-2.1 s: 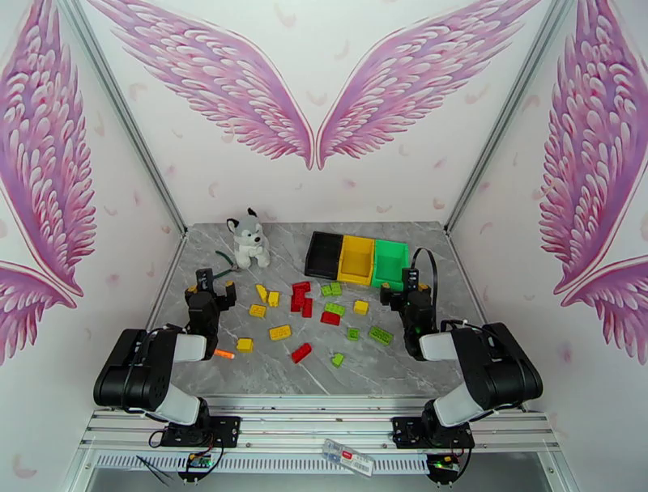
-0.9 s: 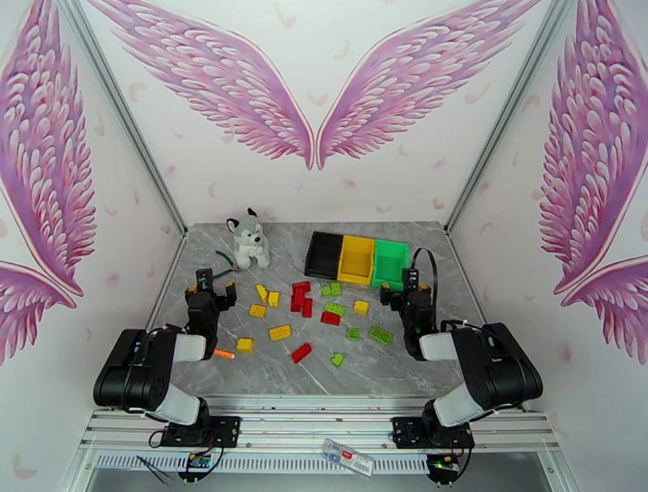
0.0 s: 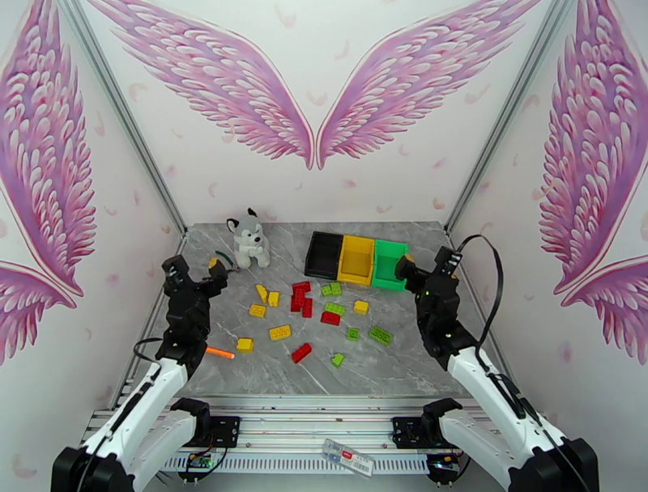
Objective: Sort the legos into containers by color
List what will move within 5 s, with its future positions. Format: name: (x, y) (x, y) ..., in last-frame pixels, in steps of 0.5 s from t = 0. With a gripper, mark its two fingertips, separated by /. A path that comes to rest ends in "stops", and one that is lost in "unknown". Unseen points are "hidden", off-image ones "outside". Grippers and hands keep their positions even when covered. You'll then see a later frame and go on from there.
small green lego brick: (337, 359) (337, 359) (337, 359) (337, 359) hidden hidden hidden hidden hidden hidden (355, 253)
left gripper: (172, 271)/(214, 260) (236, 298)/(268, 295) (263, 301)/(293, 309) (265, 302)/(295, 308) (260, 298)/(290, 301) (263, 299)/(293, 303) (269, 301)/(299, 307) (274, 302)/(303, 310) (278, 303)/(306, 313) (293, 308)/(320, 323) (305, 312)/(330, 330)
right gripper: (407, 256)/(453, 274) (357, 307)/(394, 309) (341, 356)/(374, 357) (331, 369)/(360, 369) (326, 363)/(345, 362) (338, 346)/(351, 346) (349, 312)/(362, 312) (348, 259)/(363, 259) (346, 268)/(374, 270) (355, 309)/(384, 312) (358, 342)/(389, 345)

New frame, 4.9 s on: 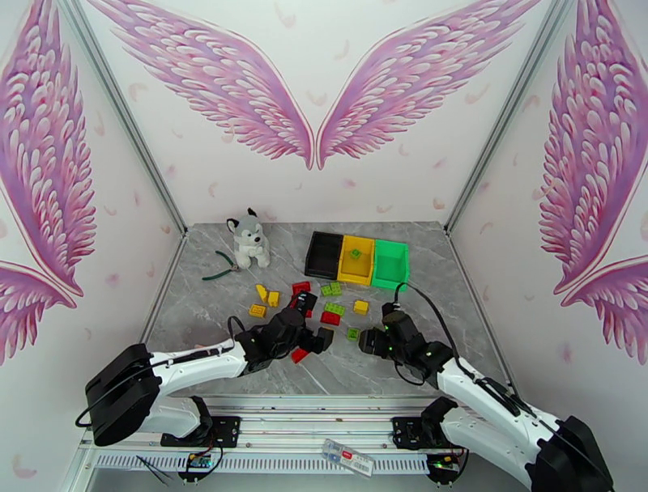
small green lego brick: (352, 333) hidden hidden hidden hidden hidden (350, 259) stops
left gripper: (306, 313)/(330, 331) (301, 308)/(327, 325) (297, 304)/(324, 320) (297, 304)/(323, 319) (299, 303)/(325, 318) (304, 302)/(329, 319) (310, 304)/(337, 319) (319, 313)/(346, 330) (314, 316)/(342, 331) (310, 317)/(338, 331) (307, 318)/(335, 332)
right gripper: (361, 342)/(393, 345) (345, 341)/(373, 343) (340, 338)/(362, 338) (345, 330)/(358, 330) (349, 301)/(362, 301) (351, 266)/(369, 267) (357, 294)/(388, 297) (372, 337)/(401, 342) (371, 345)/(392, 349) (370, 341)/(388, 345) (370, 328)/(386, 333)

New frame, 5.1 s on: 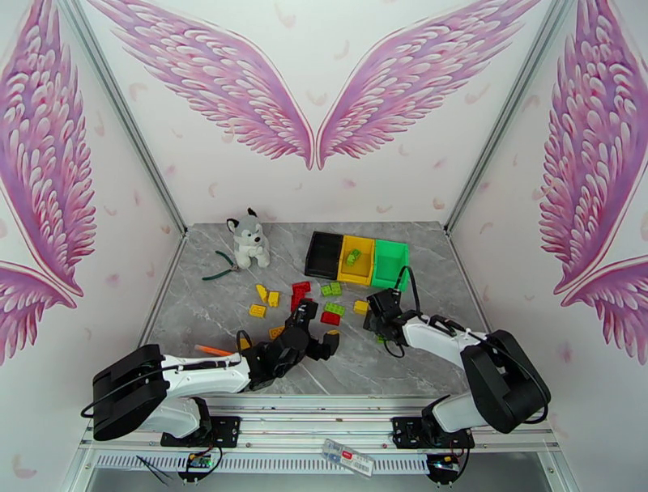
long green lego brick: (381, 335) (377, 330) (372, 318) (364, 296) (357, 275) stops
left gripper: (307, 318)/(334, 332) (306, 308)/(335, 319) (303, 296)/(334, 305) (296, 282)/(327, 288) (289, 267)/(320, 271) (284, 269)/(315, 272) (280, 275)/(311, 277) (275, 280)/(307, 282) stops
right gripper: (370, 326)/(386, 331) (368, 323)/(383, 328) (363, 313)/(380, 316) (352, 289)/(375, 292) (341, 266)/(370, 268) (333, 275)/(362, 276) (325, 292)/(353, 291) (317, 309)/(344, 307) stops

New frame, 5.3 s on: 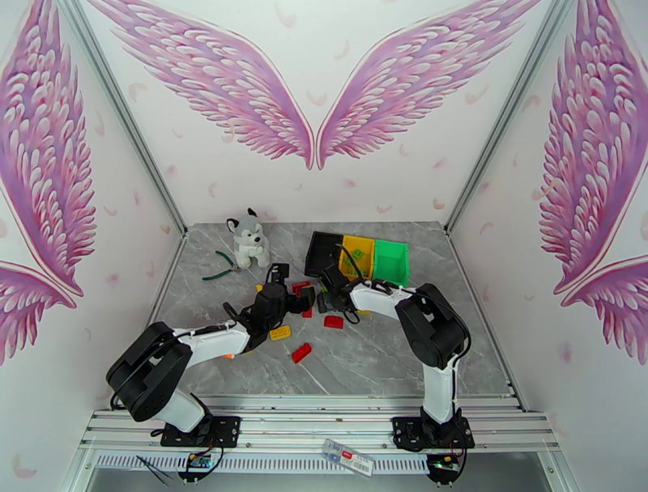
long green lego brick: (331, 307) hidden hidden hidden hidden hidden hidden hidden (355, 263) stops
left gripper: (278, 283)/(310, 286) (276, 284)/(308, 287) (274, 285)/(306, 288) (274, 284)/(305, 288) (281, 279)/(312, 282) (283, 275)/(314, 278) (282, 272)/(313, 275) (281, 269)/(312, 272) (279, 276)/(311, 278) (277, 281)/(309, 283) (276, 281)/(308, 283)
right gripper: (321, 309)/(343, 304) (318, 311)/(337, 306) (314, 313)/(332, 309) (315, 313)/(330, 310) (330, 305)/(345, 303) (334, 298)/(351, 297) (329, 293)/(351, 291) (325, 287)/(350, 285) (324, 292)/(347, 289) (327, 295)/(342, 292) (330, 298)/(343, 295)

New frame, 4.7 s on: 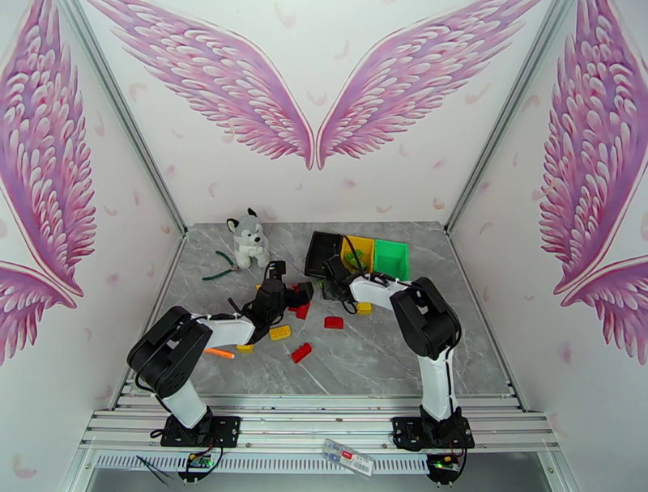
left gripper: (276, 281)/(308, 283) (276, 281)/(308, 283) (292, 271)/(322, 275) (303, 263)/(332, 269) (296, 265)/(325, 271) (279, 269)/(310, 272) (272, 273)/(303, 275) (266, 278)/(297, 279) (265, 278)/(297, 280) (283, 269)/(315, 272) (305, 265)/(334, 272)
right gripper: (328, 295)/(340, 292) (332, 300)/(344, 297) (344, 283)/(356, 281) (352, 268)/(367, 267) (342, 265)/(367, 264) (320, 276)/(347, 274) (317, 281)/(340, 279) (315, 287)/(333, 284) (318, 290)/(330, 286) (334, 281)/(346, 279) (349, 268)/(368, 268)

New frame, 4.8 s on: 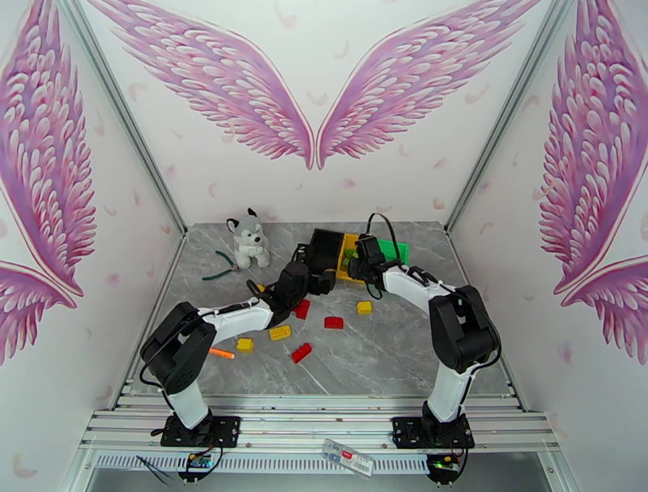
wide red lego brick: (334, 322) (334, 322) (334, 322) (334, 322) (334, 326) (333, 332) hidden hidden hidden hidden (382, 267)
left gripper: (303, 264)/(332, 270) (309, 265)/(336, 273) (294, 271)/(322, 276) (273, 277)/(303, 280) (265, 281)/(295, 283) (263, 283)/(294, 285) (263, 285)/(294, 287) (278, 282)/(309, 287) (307, 275)/(336, 282) (337, 267)/(361, 280) (330, 272)/(356, 283)
right gripper: (352, 272)/(364, 271) (345, 261)/(373, 262) (336, 274)/(364, 275) (324, 297)/(352, 296) (317, 315)/(345, 312) (313, 327)/(341, 325) (317, 336)/(332, 332) (334, 320)/(347, 317) (362, 296)/(375, 296) (381, 270)/(393, 273) (377, 260)/(401, 265)

